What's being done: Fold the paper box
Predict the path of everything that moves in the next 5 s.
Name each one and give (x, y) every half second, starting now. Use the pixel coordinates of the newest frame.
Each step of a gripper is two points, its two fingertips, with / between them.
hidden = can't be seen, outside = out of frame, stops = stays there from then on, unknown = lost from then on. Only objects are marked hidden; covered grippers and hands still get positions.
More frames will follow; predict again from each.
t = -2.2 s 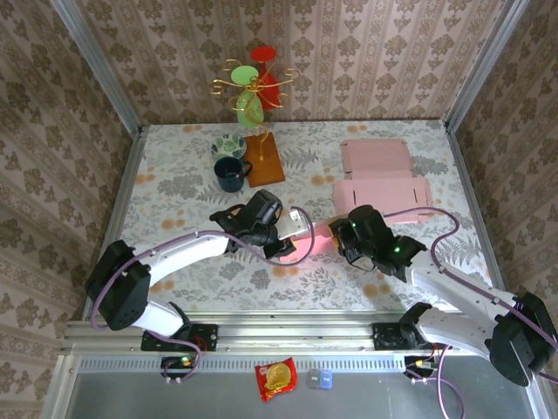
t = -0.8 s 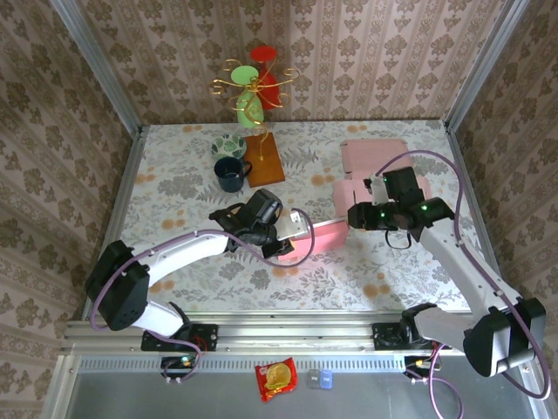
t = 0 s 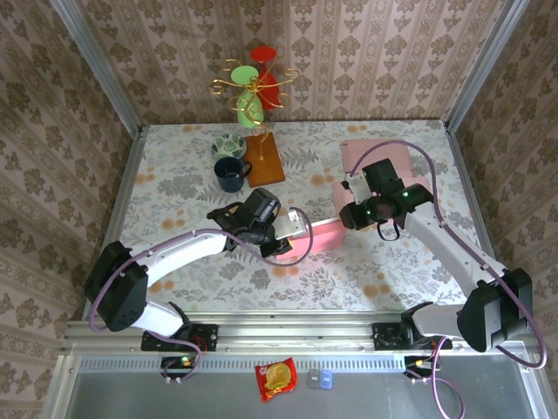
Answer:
folded pink paper box: (310, 238) (310, 238) (309, 237) (308, 237) (307, 237) (305, 234) (303, 233) stops
robot's left gripper: (288, 237)/(290, 245) (287, 237)/(290, 244) (287, 236)/(289, 244) (286, 235)/(288, 243) (285, 234)/(288, 242) (281, 228)/(286, 239) (267, 219)/(276, 230) (253, 216)/(260, 220) (262, 220)/(269, 224) stops

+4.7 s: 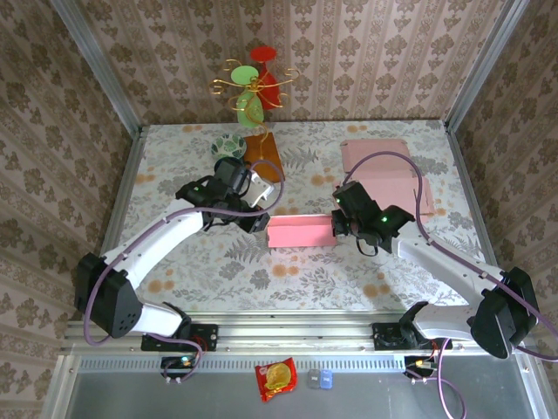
robot's right gripper: (341, 217)/(342, 217) (341, 217)/(342, 217) (341, 217)/(342, 217) (342, 217)/(342, 217) (342, 217)/(343, 217) (341, 217)/(342, 217) (341, 217)/(342, 217) (341, 219)/(341, 219) (338, 215)/(355, 225) (341, 215)/(345, 237) (340, 213)/(341, 229)

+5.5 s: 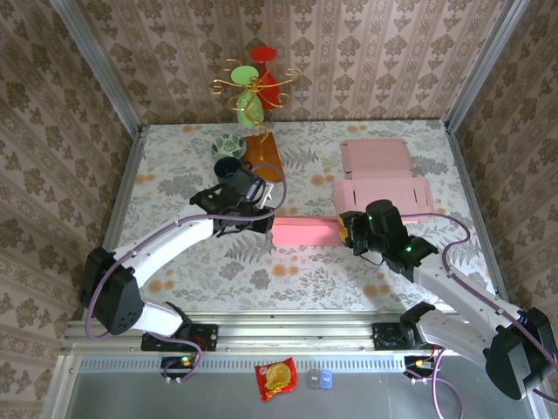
folded pink paper box: (306, 231) (306, 230) (306, 230) (306, 230) (306, 230) (307, 230) (307, 230) (301, 232) (301, 232) (301, 232) (272, 233)
robot's left gripper: (270, 221)/(271, 222) (261, 214)/(269, 213) (265, 217)/(272, 215) (266, 222)/(272, 220) (269, 222)/(272, 221) (269, 222)/(272, 221) (268, 224)/(271, 223) (255, 241)/(261, 241) (265, 218)/(273, 219) (251, 211)/(259, 211) (223, 214)/(243, 211)
robot's right gripper: (340, 219)/(341, 229) (341, 221)/(341, 229) (339, 222)/(340, 230) (339, 223)/(340, 230) (340, 224)/(341, 234) (343, 216)/(344, 241) (338, 213)/(338, 232) (329, 235)/(335, 254) (333, 219)/(348, 227) (322, 229)/(336, 231) (284, 231)/(295, 233)

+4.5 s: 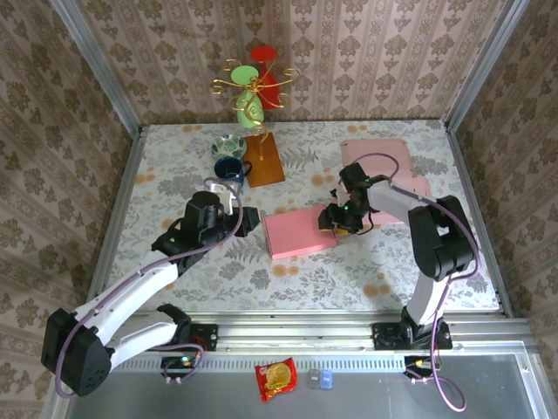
folded pink paper box: (301, 232) (272, 233) (242, 233) (219, 233) stops
flat pink box blank: (381, 184) (381, 184) (381, 184) (379, 185) (367, 191) (357, 196) (349, 202) (341, 207) (336, 210) stops
robot's left gripper: (251, 211)/(258, 211) (223, 214)/(243, 211) (221, 218)/(238, 212) (279, 215)/(294, 213) (310, 208)/(323, 206) (295, 226)/(307, 218) (284, 244)/(293, 232) (291, 242)/(298, 229) (292, 244)/(297, 230) (292, 241)/(296, 229) (290, 236)/(292, 229)
robot's right gripper: (321, 229)/(336, 232) (283, 231)/(294, 233) (243, 230)/(256, 233) (349, 181)/(359, 191) (365, 198)/(373, 209) (328, 219)/(333, 232) (339, 204)/(344, 218) (373, 195)/(378, 208) (381, 189)/(387, 200) (377, 193)/(384, 204) (374, 195)/(381, 205)

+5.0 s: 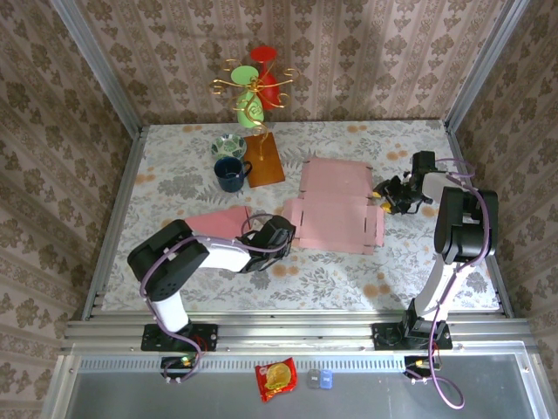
flat pink box blank: (335, 209) (336, 206) (337, 200) (338, 194) (337, 190) (336, 186) (340, 173) (351, 164) (358, 164) (363, 164) (366, 165)
robot's left gripper: (290, 236)/(292, 229) (288, 225)/(288, 224) (290, 216)/(290, 215) (293, 211)/(293, 210) (294, 211)/(294, 210) (296, 211)/(296, 210) (294, 215)/(298, 204) (288, 197)/(305, 202) (294, 174)/(311, 191) (304, 170)/(316, 186) (316, 176)/(317, 177)
robot's right gripper: (374, 194)/(381, 205) (374, 196)/(380, 206) (384, 192)/(391, 207) (337, 225)/(341, 248) (331, 216)/(332, 233) (336, 217)/(336, 221) (345, 193)/(345, 194) (359, 170)/(359, 171) (362, 168)/(362, 168) (365, 168)/(365, 169) (367, 159)/(368, 163)

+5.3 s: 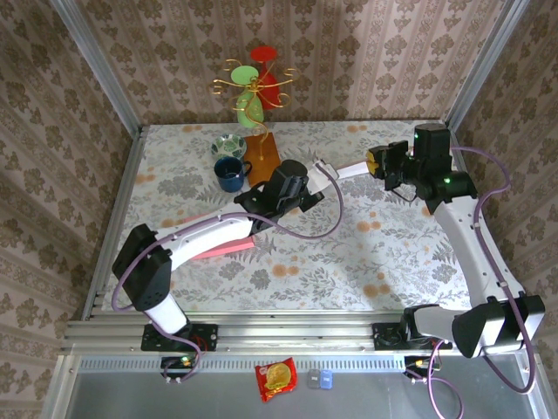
flat pink box blank: (368, 165) (370, 165) (370, 167) (371, 182) (364, 197) (352, 207) (339, 216) stops
robot's left gripper: (319, 177)/(320, 178) (319, 177)/(320, 178) (320, 177)/(320, 177) (311, 164)/(327, 183) (278, 149)/(291, 154) (266, 188)/(278, 190) (262, 205)/(274, 206) (269, 211)/(279, 214) (277, 215)/(285, 221) (287, 214)/(295, 222) (292, 212)/(298, 219)
robot's right gripper: (368, 155)/(368, 160) (369, 150)/(369, 158) (369, 153)/(370, 157) (375, 155)/(375, 156) (369, 158)/(369, 159) (334, 179)/(334, 180) (325, 182)/(326, 183) stops

